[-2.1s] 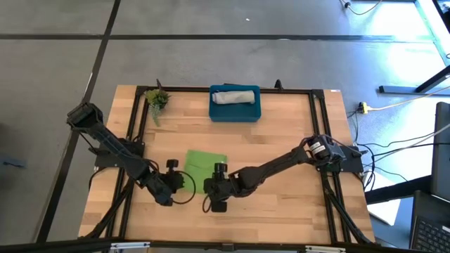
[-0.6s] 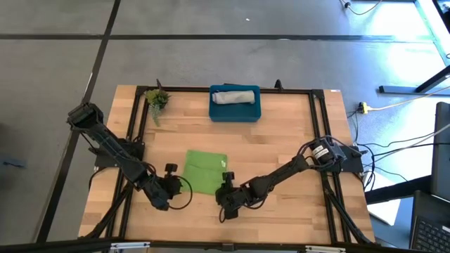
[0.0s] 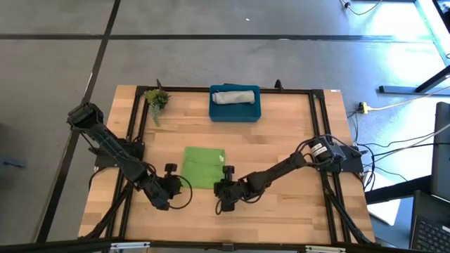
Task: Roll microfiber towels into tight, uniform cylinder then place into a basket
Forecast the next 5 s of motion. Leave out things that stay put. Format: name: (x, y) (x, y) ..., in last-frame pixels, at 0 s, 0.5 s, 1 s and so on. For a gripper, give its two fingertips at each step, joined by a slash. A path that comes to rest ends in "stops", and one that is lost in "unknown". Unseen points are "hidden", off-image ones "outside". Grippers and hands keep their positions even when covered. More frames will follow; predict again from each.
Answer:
green microfiber towel: (202, 168) (202, 168) (202, 168) (201, 170) (199, 171) (201, 169) (205, 166) (209, 164) (213, 162) (213, 164) (214, 168)
robot's left gripper: (182, 187)/(181, 193) (184, 183)/(183, 191) (184, 179)/(183, 186) (183, 184)/(183, 184) (184, 189)/(184, 190) (188, 180)/(188, 180) (192, 169)/(192, 169) (194, 160)/(194, 160) (199, 155)/(199, 155) (194, 164)/(194, 164) (196, 167)/(196, 167)
robot's right gripper: (216, 186)/(216, 186) (216, 187)/(216, 186) (216, 187)/(216, 187) (216, 187)/(216, 187) (216, 188)/(216, 188) (216, 188)/(216, 187) (216, 188)/(216, 187) (216, 188)/(216, 187) (216, 188)/(216, 187) (216, 194)/(216, 193) (217, 199)/(217, 198)

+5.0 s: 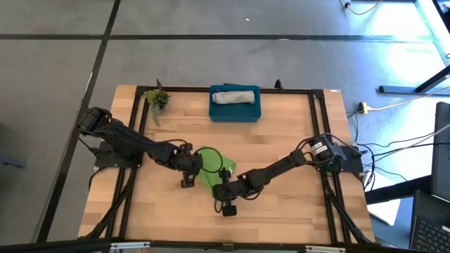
robot's left gripper: (196, 167)/(196, 167) (202, 164)/(202, 164) (207, 160)/(207, 160) (207, 160)/(207, 160) (205, 162)/(205, 162) (203, 165)/(203, 165) (199, 167)/(199, 167) (198, 168)/(198, 168) (198, 168)/(198, 169) stops
robot's right gripper: (217, 199)/(217, 198) (217, 198)/(217, 198) (217, 198)/(217, 198) (216, 198)/(216, 198) (217, 196)/(217, 195) (220, 189)/(220, 188) (221, 182)/(221, 182) (217, 190)/(217, 189) (212, 183)/(212, 182) (219, 181)/(219, 181) (221, 181)/(221, 181)

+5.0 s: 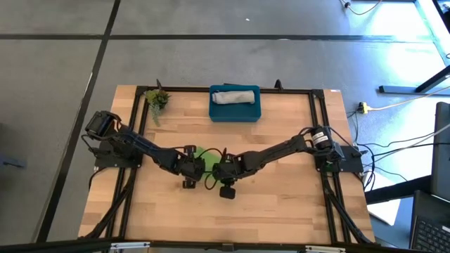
green microfiber towel: (209, 166) (208, 165) (208, 165) (207, 165) (207, 164) (206, 164) (206, 164) (202, 172) (200, 176) stops
robot's left gripper: (195, 169)/(195, 169) (195, 169)/(195, 169) (195, 169)/(195, 169) (193, 163)/(193, 163) (192, 161)/(192, 161) (193, 156)/(194, 160) (194, 154)/(194, 159) (184, 162)/(184, 166) (184, 177)/(184, 182) (194, 173)/(194, 177) (192, 171)/(192, 176)

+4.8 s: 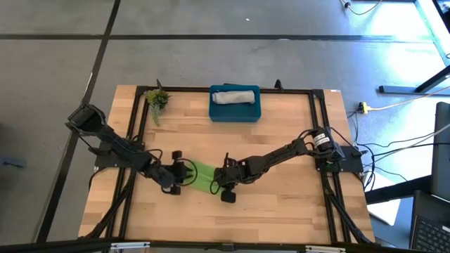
robot's right gripper: (219, 185)/(219, 184) (219, 185)/(219, 184) (219, 185)/(219, 184) (217, 187)/(217, 183) (215, 188)/(216, 180) (215, 187)/(215, 178) (213, 202)/(211, 194) (214, 199)/(212, 191) (214, 196)/(213, 188) (216, 193)/(216, 185) (216, 187)/(216, 186)

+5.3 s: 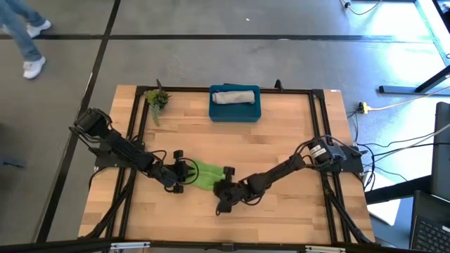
green microfiber towel: (205, 176) (202, 175) (200, 176) (197, 174) (195, 172) (193, 170) (193, 169) (193, 171) (195, 175) (198, 179) (200, 178)
robot's left gripper: (193, 170)/(193, 175) (193, 170)/(193, 174) (192, 171)/(192, 175) (191, 171)/(190, 175) (185, 169)/(184, 173) (183, 173)/(182, 178) (183, 171)/(182, 175) (184, 173)/(184, 173) (184, 180)/(184, 180) (185, 183)/(185, 183) (186, 183)/(186, 183)
robot's right gripper: (216, 187)/(216, 186) (214, 191)/(214, 191) (211, 191)/(211, 191) (209, 188)/(209, 187) (208, 187)/(209, 187) (204, 181)/(204, 181) (202, 181)/(202, 181) (203, 181)/(203, 181) (208, 186)/(209, 186) (212, 193)/(212, 193) (215, 192)/(215, 192)

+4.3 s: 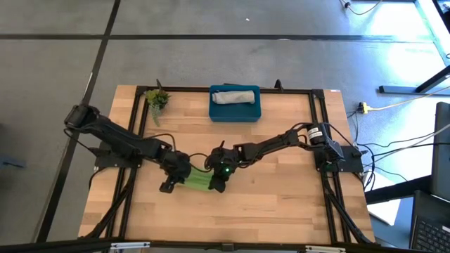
green microfiber towel: (197, 179) (199, 179) (202, 178) (204, 176) (207, 174) (208, 173) (210, 171) stops
robot's left gripper: (182, 183)/(182, 183) (189, 180)/(189, 180) (187, 181)/(187, 181) (189, 177)/(189, 177) (194, 168)/(194, 168) (197, 163)/(197, 163) (202, 159)/(202, 159) (204, 158)/(204, 158) (201, 161)/(201, 161) (200, 164)/(200, 164) (200, 165)/(200, 165)
robot's right gripper: (210, 191)/(210, 190) (214, 194)/(215, 194) (216, 187)/(216, 187) (217, 186)/(217, 186) (217, 186)/(217, 185) (217, 186)/(217, 186) (217, 186)/(217, 186) (217, 187)/(217, 187) (218, 184)/(218, 184) (219, 179)/(219, 178) (222, 171)/(222, 170)

